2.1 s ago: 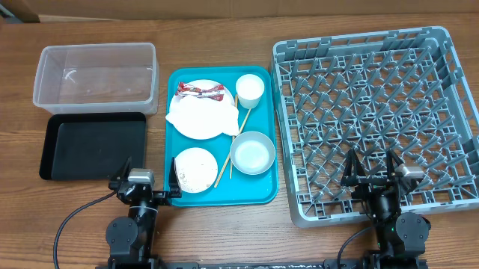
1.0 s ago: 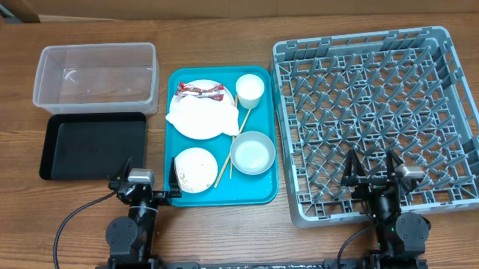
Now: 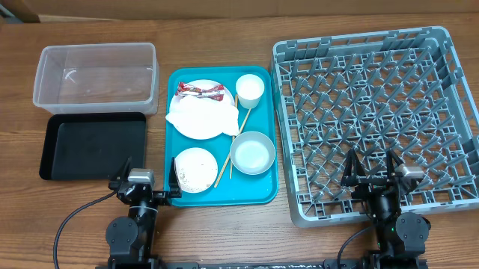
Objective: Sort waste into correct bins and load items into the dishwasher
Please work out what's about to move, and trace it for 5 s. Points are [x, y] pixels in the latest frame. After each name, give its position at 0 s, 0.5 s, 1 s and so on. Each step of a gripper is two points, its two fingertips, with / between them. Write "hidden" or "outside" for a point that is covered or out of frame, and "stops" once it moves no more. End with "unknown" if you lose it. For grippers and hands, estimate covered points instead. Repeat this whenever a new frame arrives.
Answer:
robot's left gripper: [132, 157]/[172, 159] [132, 157]/[172, 159] [130, 158]/[171, 158] [129, 158]/[169, 158] [136, 154]/[176, 157] [131, 135]/[174, 141] [138, 88]/[179, 95] [160, 76]/[197, 84] [184, 98]/[212, 93] [186, 106]/[213, 95] [200, 109]/[200, 109]
robot's right gripper: [356, 149]/[395, 149] [356, 149]/[395, 149] [356, 149]/[395, 149] [356, 149]/[395, 149] [353, 150]/[392, 149] [358, 151]/[400, 147] [368, 139]/[414, 136] [360, 120]/[404, 120] [350, 126]/[390, 127] [347, 134]/[386, 136] [347, 134]/[386, 136]

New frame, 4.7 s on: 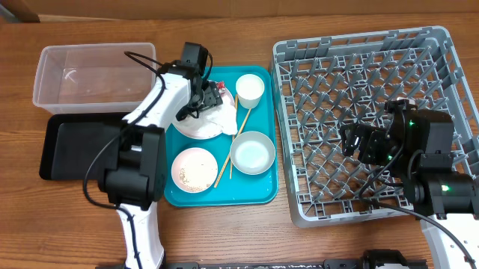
white paper napkin: [206, 116] [208, 109] [178, 84] [142, 69] [129, 78] [126, 80] [124, 83] stops
red snack wrapper: [201, 90] [204, 89] [204, 92] [203, 96] [203, 96] [203, 96] [203, 96] [201, 99] [201, 89] [159, 66] [120, 70]
robot's left gripper: [188, 113]/[214, 103] [200, 106]/[200, 106] [176, 61]/[176, 61] [119, 44]/[121, 42] [103, 69]/[131, 49] [163, 64]/[191, 57] [189, 86]/[211, 77] [192, 101]/[211, 93] [203, 100]/[203, 100] [157, 46]/[157, 46] [118, 63]/[142, 49]

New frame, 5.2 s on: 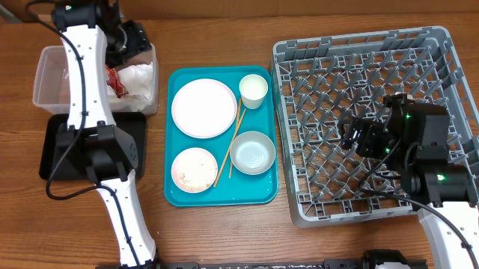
white cup: [253, 90] [253, 90] [253, 90] [247, 82] [236, 55] [254, 43] [256, 50] [259, 58] [262, 65] [270, 71] [279, 74]
robot's left gripper: [134, 60]/[156, 49] [212, 58]/[235, 60] [235, 80]/[247, 83] [240, 80]/[240, 80] [218, 50]/[218, 50] [247, 42]/[247, 42] [247, 37]/[247, 37] [239, 47]/[239, 47] [247, 67]/[247, 67] [261, 73]/[261, 73] [266, 76]/[266, 76]
robot's right gripper: [345, 128]/[384, 132] [345, 128]/[384, 132] [345, 128]/[384, 132] [344, 123]/[382, 126] [323, 87]/[351, 85] [303, 87]/[318, 80] [302, 90]/[316, 82] [301, 91]/[315, 84] [288, 94]/[301, 78] [277, 89]/[288, 70] [278, 85]/[284, 71]

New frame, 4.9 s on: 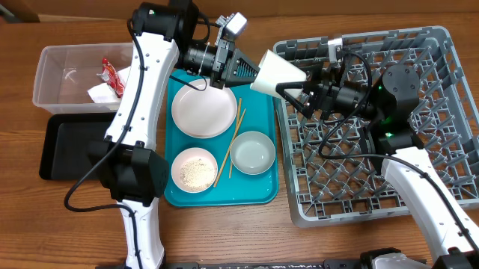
white cup: [278, 75] [284, 71] [304, 115] [311, 175] [317, 192] stops
robot's left gripper: [266, 76]/[266, 76] [260, 76]/[265, 68] [191, 47]/[205, 43] [190, 48]/[214, 50] [187, 49]/[213, 53] [187, 49]/[213, 53] [182, 47]/[208, 50] [144, 54]/[177, 54] [186, 91]/[212, 92] [214, 104]/[232, 108] [216, 114]/[231, 121]
robot's right gripper: [278, 86]/[285, 70] [285, 80]/[291, 70] [307, 123]/[324, 126] [314, 189]/[339, 196] [321, 192]/[347, 201] [318, 192]/[350, 204] [308, 159]/[348, 175] [311, 127]/[353, 143] [310, 124]/[352, 137] stops

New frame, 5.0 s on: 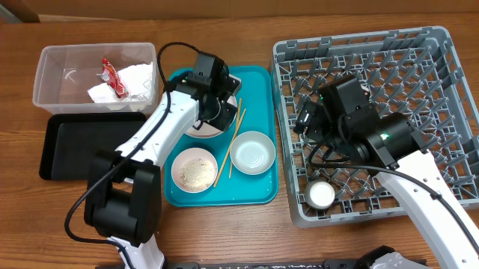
small pink bowl: [195, 170] [195, 170] [195, 170] [195, 170] [195, 170] [195, 170] [195, 170] [193, 165] [188, 161] [183, 151] [159, 145]
portion of rice: [196, 174] [196, 174] [196, 174] [196, 174] [196, 174] [196, 174] [196, 174] [194, 170] [189, 165] [183, 155] [160, 151]
robot's left gripper: [216, 114]/[231, 121] [217, 126]/[230, 133] [220, 127]/[227, 131] [220, 127]/[228, 131] [222, 112]/[234, 117] [214, 113]/[228, 117] [204, 145]/[218, 145] [206, 156]/[216, 155] [209, 161]/[209, 161] [209, 153]/[209, 153] [173, 141]/[173, 141]

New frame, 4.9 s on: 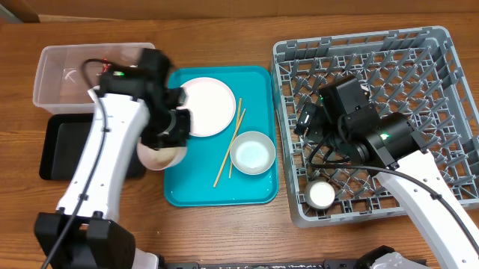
small pink bowl: [162, 146] [148, 137] [134, 127] [122, 119] [121, 121] [147, 131] [172, 141] [193, 149] [193, 151] stops
portion of rice: [162, 150] [149, 152] [135, 153] [123, 155] stops
robot's left gripper: [183, 144]/[183, 144] [130, 125]/[130, 125] [119, 117]/[119, 117] [111, 110]/[111, 110] [106, 111]/[106, 111] [105, 113]/[105, 113] [189, 122]/[189, 122] [211, 155]/[213, 156] [208, 138]/[222, 140] [171, 96]/[187, 94] [128, 95]/[146, 88]
robot's right gripper: [309, 125]/[352, 137] [310, 126]/[352, 138] [310, 126]/[352, 138] [310, 128]/[353, 139] [311, 128]/[353, 140] [311, 129]/[353, 140] [310, 127]/[353, 139] [310, 127]/[353, 139] [306, 122]/[348, 134] [238, 115]/[274, 117] [213, 145]/[235, 140]

